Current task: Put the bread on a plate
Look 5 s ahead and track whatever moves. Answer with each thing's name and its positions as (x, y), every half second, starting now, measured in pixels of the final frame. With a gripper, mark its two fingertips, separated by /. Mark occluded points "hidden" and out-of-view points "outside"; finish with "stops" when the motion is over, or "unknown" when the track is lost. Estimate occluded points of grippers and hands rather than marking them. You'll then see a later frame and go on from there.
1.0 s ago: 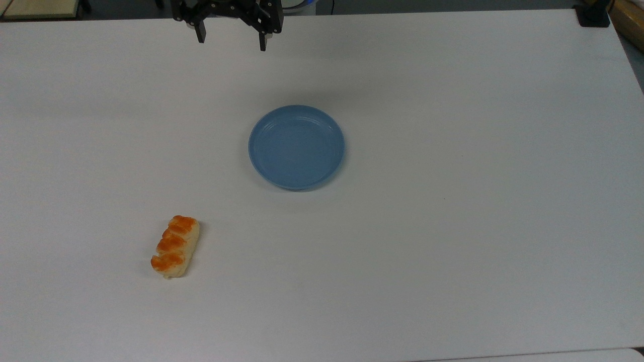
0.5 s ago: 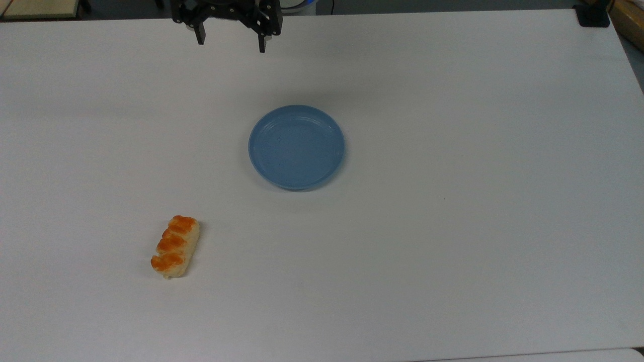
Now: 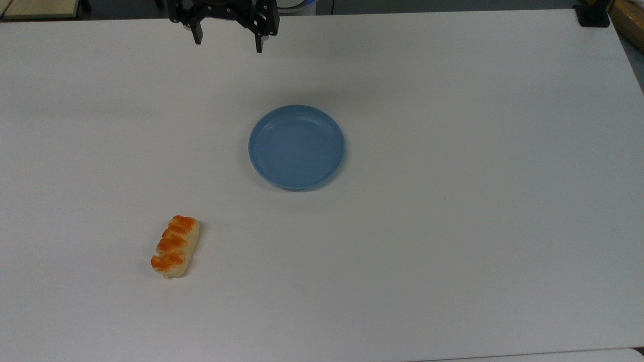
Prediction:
golden bread loaf: (176, 246) (176, 246) (176, 246) (176, 246) (176, 246) (172, 247) (159, 240) (201, 163) (273, 137) (298, 152) (301, 150)
gripper: (201, 41)/(256, 48) (197, 63)/(253, 70) (168, 128)/(220, 141) (156, 198)/(198, 219) (155, 224)/(196, 244) (167, 239)/(188, 249) (148, 235)/(167, 245) (165, 159)/(190, 169) (269, 130)/(293, 135) (286, 143)/(308, 147) (282, 144)/(323, 149)

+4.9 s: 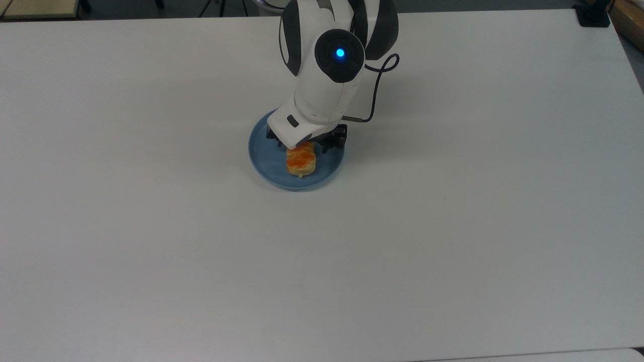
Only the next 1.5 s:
gripper: (282, 144)/(322, 149) (267, 124)/(313, 133) (243, 49)/(296, 56) unknown

